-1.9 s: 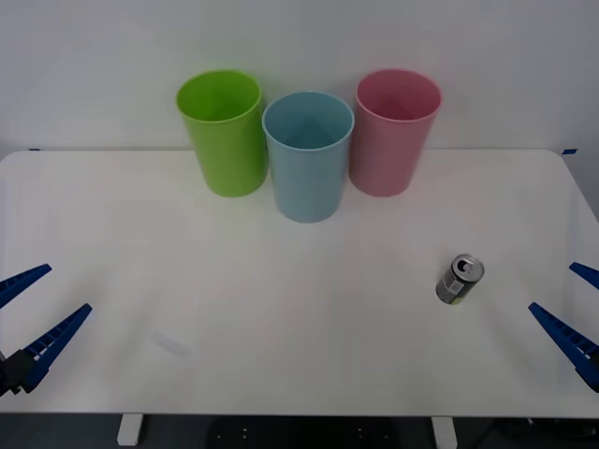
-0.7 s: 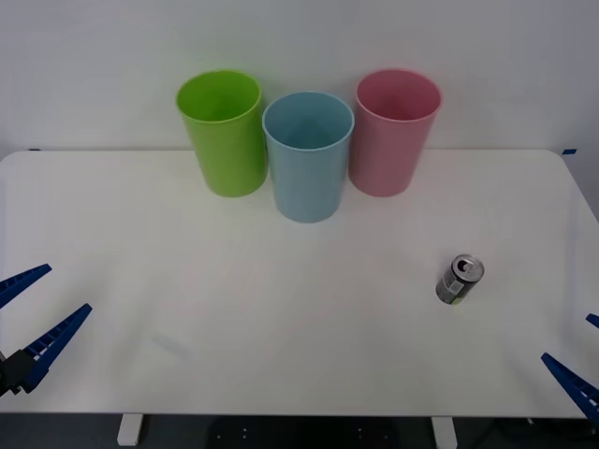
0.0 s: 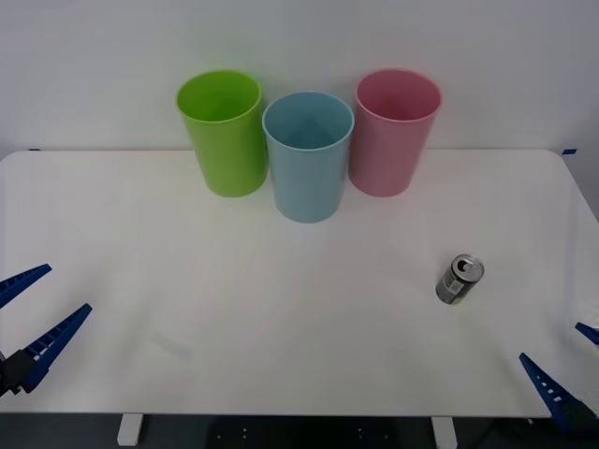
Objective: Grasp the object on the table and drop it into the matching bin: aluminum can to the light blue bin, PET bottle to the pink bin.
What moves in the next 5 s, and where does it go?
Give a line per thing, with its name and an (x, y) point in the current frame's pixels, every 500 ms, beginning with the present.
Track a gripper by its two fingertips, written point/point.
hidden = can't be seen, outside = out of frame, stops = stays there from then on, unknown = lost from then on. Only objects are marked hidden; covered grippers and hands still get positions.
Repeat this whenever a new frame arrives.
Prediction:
black and silver aluminum can: (460, 279) (460, 279) (460, 279) (460, 279) (460, 279) (460, 279) (461, 279) (461, 279) (472, 269) (479, 246) (461, 206)
robot's right gripper: (526, 356)/(577, 328) (501, 346)/(550, 325) (478, 322)/(526, 304) (454, 307)/(501, 289) (437, 292)/(484, 277) (427, 281)/(475, 267) (432, 279)/(468, 268) (449, 273)/(451, 272) (462, 261)/(465, 260) (466, 234)/(468, 234) (442, 199)/(445, 198)

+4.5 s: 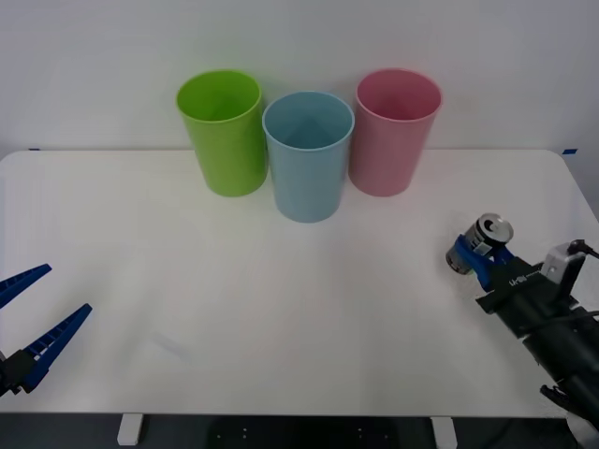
black and silver aluminum can: (479, 244) (460, 203) (441, 162) (418, 124) (390, 92) (360, 64) (328, 61) (316, 65) hidden hidden hidden
robot's right gripper: (465, 232)/(468, 231) (440, 195)/(442, 194) (418, 146)/(421, 145) (402, 109)/(405, 108) (374, 74)/(376, 73) (340, 56)/(342, 55) (308, 56)/(310, 55) (299, 60)/(304, 58) (282, 64)/(321, 50) (291, 65)/(334, 52) (320, 87)/(362, 68)

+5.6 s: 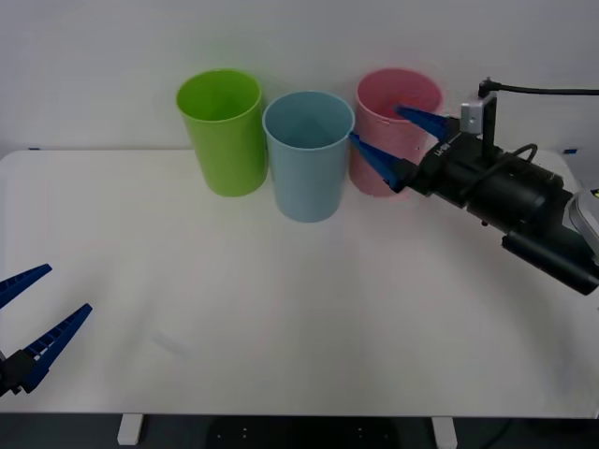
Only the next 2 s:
robot's right gripper: (362, 146)/(401, 117) (409, 197)/(450, 162) (467, 242)/(506, 206) (507, 274)/(551, 242) (510, 292)/(550, 255)

